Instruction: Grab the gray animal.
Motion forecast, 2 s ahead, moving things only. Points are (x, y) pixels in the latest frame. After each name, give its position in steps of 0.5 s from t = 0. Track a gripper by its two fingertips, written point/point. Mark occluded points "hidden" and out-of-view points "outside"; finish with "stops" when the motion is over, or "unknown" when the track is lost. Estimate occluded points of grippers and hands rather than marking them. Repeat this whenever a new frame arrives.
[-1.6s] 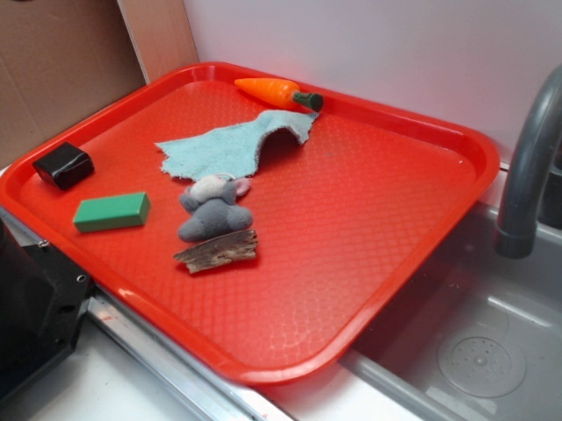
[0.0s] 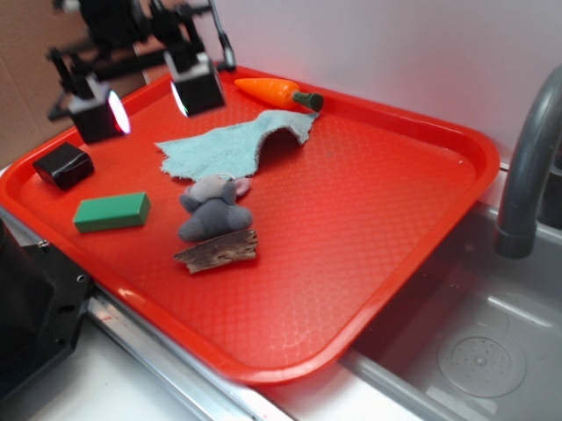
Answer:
gray plush animal: (214, 209) (217, 212) (215, 221) (200, 170) (191, 139)
piece of wood bark: (219, 251) (219, 252) (220, 259) (217, 263) (215, 266)
robot's right gripper: (118, 123)/(195, 97) (177, 197)/(244, 170) (199, 223)/(260, 202) (196, 214)/(246, 199) (178, 93)/(229, 90)

